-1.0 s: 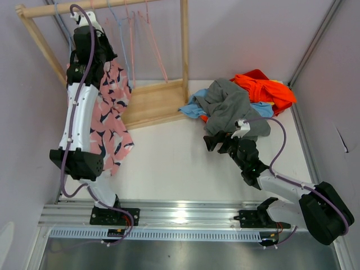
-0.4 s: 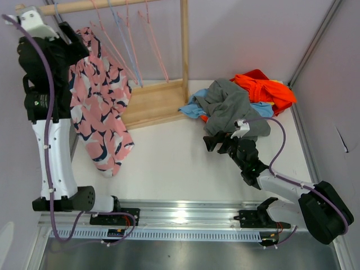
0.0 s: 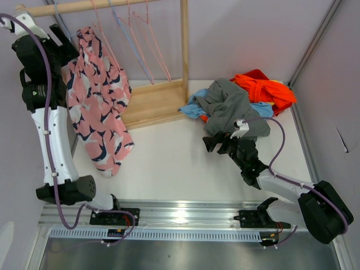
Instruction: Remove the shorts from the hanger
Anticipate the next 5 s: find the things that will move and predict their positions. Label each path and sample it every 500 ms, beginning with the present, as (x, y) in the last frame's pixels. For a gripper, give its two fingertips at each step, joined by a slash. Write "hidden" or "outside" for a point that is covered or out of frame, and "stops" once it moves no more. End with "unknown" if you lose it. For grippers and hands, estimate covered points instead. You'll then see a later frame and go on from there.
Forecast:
pink patterned shorts: (100, 103) (101, 103) (102, 96) (107, 94) (117, 102) (114, 103) (139, 109) (161, 105) (167, 104) (194, 92) (214, 87)
light blue wire hanger: (73, 49) (73, 49) (76, 43) (82, 43) (88, 54) (86, 54) (95, 61) (98, 78) (100, 100) (109, 113) (107, 102)
grey garment: (230, 110) (230, 110) (229, 110) (226, 115) (224, 118) (224, 118) (224, 119) stops
robot's left gripper: (46, 53)/(69, 42) (65, 53)/(76, 48) (71, 41)/(71, 41) (88, 37)/(88, 37) (96, 53)/(96, 53) (91, 52)/(91, 52) (91, 56)/(91, 56) (91, 59)/(91, 59) (99, 90)/(99, 90) (109, 104)/(109, 104) (102, 98)/(102, 98)
robot's right gripper: (203, 138)/(218, 136) (204, 137)/(218, 136) (204, 137)/(219, 136) (173, 141)/(189, 131) (98, 126)/(117, 109) (98, 134)/(98, 134) (152, 168)/(152, 168) (189, 119)/(189, 119) (178, 84)/(178, 84) (236, 41)/(236, 41) (254, 45)/(257, 46)

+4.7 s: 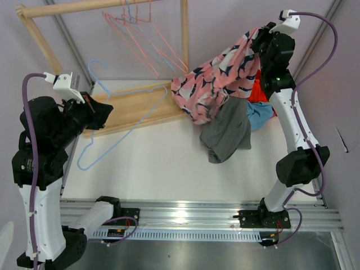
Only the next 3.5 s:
pink patterned shorts: (218, 79) (209, 94) stops
light blue wire hanger: (115, 115) (99, 90) (93, 59) (95, 43) (83, 46) (75, 44) (78, 45) (78, 44)
robot's left gripper: (112, 106)/(112, 106) (86, 77)/(86, 77) (79, 45)/(79, 45) (84, 33)/(84, 33) (81, 51)/(93, 48) (74, 95)/(98, 88) (82, 126)/(106, 123) (82, 126)/(106, 122)
robot's right gripper: (258, 30)/(258, 30) (238, 82)/(255, 90) (209, 139)/(226, 139) (207, 145)/(222, 144) (206, 145)/(222, 144) (204, 131)/(222, 128) (260, 114)/(279, 107) (255, 121)/(274, 114)

